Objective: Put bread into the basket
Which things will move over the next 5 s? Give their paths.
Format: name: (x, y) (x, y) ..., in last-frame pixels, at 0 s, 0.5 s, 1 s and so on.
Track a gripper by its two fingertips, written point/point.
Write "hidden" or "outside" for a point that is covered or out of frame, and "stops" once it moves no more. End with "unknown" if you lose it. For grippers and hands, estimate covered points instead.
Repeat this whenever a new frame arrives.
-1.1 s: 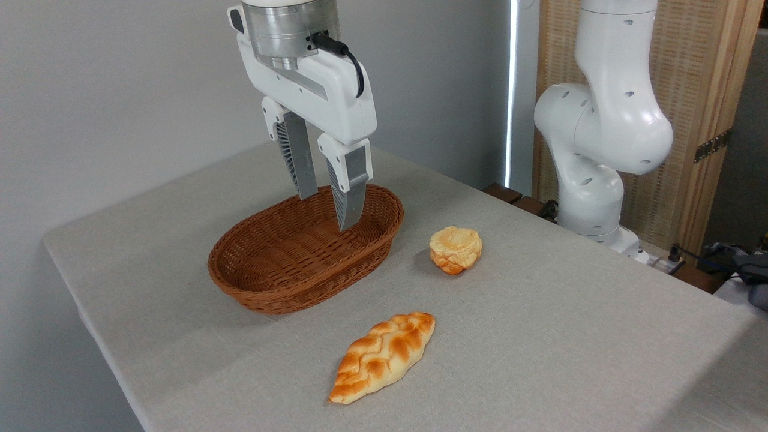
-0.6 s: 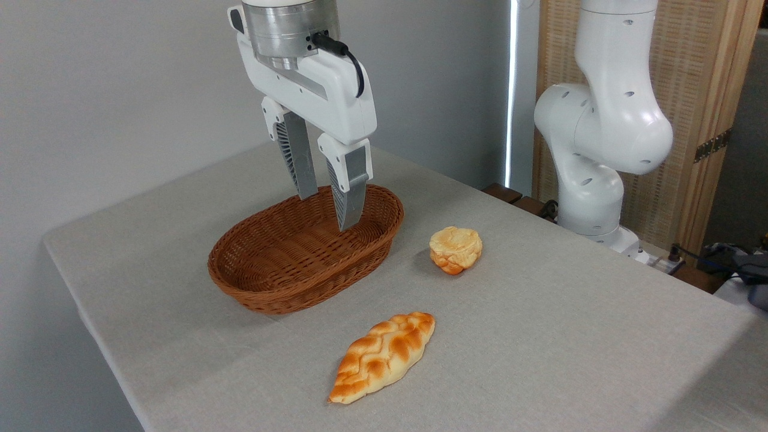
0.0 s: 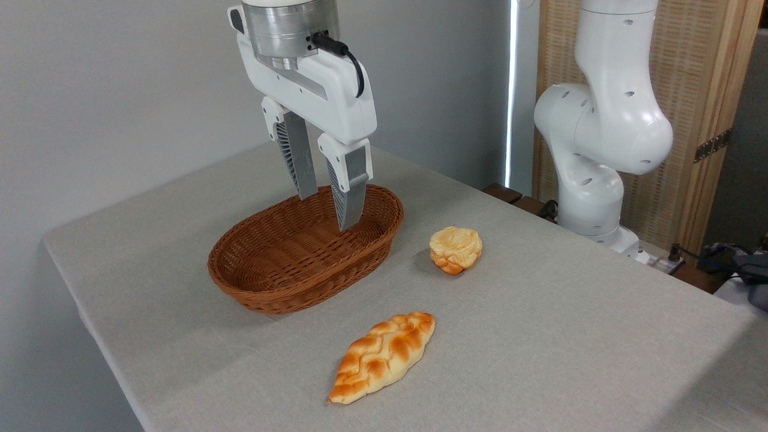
small round bread roll: (456, 250) (456, 250) (456, 250) (456, 250) (456, 250) (456, 250) (456, 252) (457, 252) (456, 251) (432, 236) (394, 211)
robot gripper: (307, 197)/(348, 227) (310, 196)/(350, 227) (320, 200)/(360, 230) (366, 193)/(406, 221) (405, 210)/(436, 235) (434, 225)/(455, 248) (441, 238)/(457, 263) (443, 239)/(458, 265) (444, 244)/(454, 260) (421, 231)/(428, 241) (380, 204)/(389, 215)

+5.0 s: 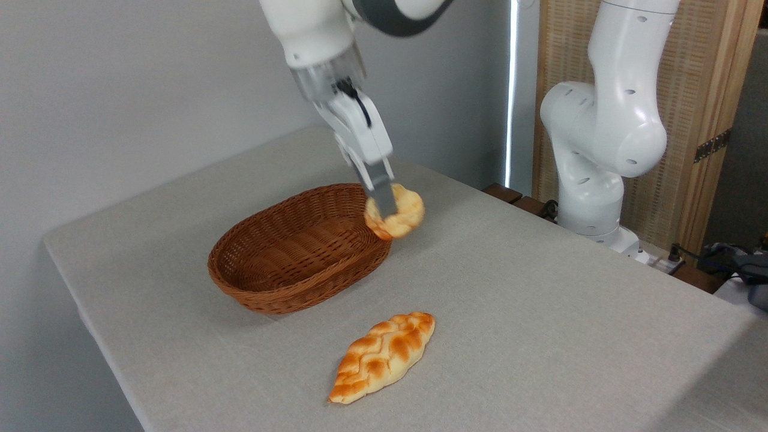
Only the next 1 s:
small round bread roll: (394, 211) (342, 205) (314, 222)
robot gripper: (380, 204)/(389, 215) (333, 191)/(347, 206) (319, 187)/(346, 210)

